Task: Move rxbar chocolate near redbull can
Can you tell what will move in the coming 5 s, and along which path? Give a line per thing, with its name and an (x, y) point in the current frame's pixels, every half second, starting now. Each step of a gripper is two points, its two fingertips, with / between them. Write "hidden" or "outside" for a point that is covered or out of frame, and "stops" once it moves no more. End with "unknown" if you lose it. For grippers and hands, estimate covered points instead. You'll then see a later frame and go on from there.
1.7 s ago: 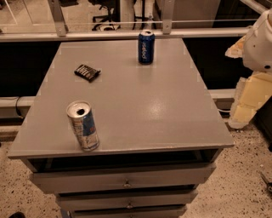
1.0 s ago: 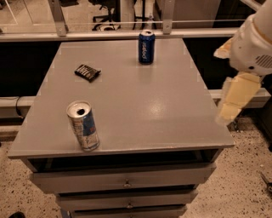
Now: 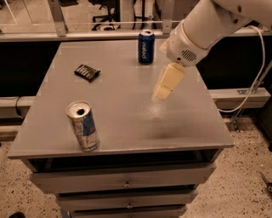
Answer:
robot gripper: (156, 100)/(161, 49) (152, 99)/(159, 48) (136, 97)/(144, 48) (112, 90)/(124, 49) (96, 86)/(112, 51) (87, 84)/(103, 53) (80, 83)/(98, 54) (78, 80)/(92, 61) (79, 76)/(83, 71) (81, 72)/(84, 69) (83, 69)/(84, 66)

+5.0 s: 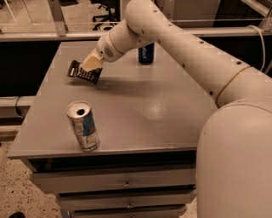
black rxbar chocolate bar: (85, 72) (93, 74) (101, 80) (106, 89) (105, 100) (102, 110) (101, 115) (102, 118) (103, 119) stops
robot gripper: (83, 69)/(84, 66) (92, 68)/(93, 65) (101, 73)/(101, 70) (106, 82)/(106, 78) (105, 93)/(104, 90) (102, 103)/(101, 99) (101, 108)/(100, 104) (101, 110)/(100, 106) (100, 115)/(102, 105) (101, 119)/(109, 98) (115, 114)/(128, 79)

